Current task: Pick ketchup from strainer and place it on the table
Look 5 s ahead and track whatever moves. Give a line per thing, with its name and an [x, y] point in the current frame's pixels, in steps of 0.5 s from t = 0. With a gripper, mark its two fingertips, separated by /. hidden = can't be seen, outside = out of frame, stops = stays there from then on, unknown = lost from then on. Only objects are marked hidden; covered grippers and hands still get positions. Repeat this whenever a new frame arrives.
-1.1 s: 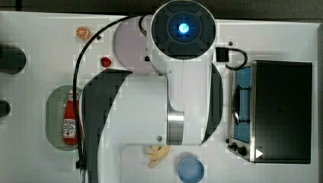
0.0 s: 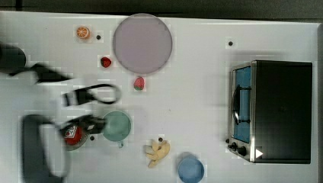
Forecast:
red ketchup bottle: [73, 117] [73, 117] [73, 117] [73, 117] [73, 117] [73, 117] [67, 116] [60, 114] [69, 98] [79, 82] hidden
gripper: [96, 122]/[66, 107] [50, 143]/[21, 138] [56, 135]/[29, 134] [79, 136]/[55, 137] [79, 132]/[56, 133] [82, 129]/[61, 128] [78, 127]/[63, 127] [68, 130]/[51, 127] [46, 120]/[27, 114] [90, 92]/[71, 84] [166, 78]/[149, 69]

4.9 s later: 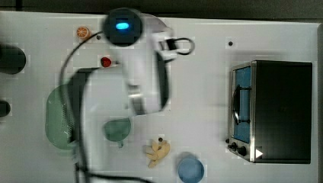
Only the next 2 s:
gripper: [151, 78]/[133, 69] [192, 84]/[177, 76] [184, 99]/[170, 92] [176, 111]/[157, 103] [186, 91]/[164, 80]

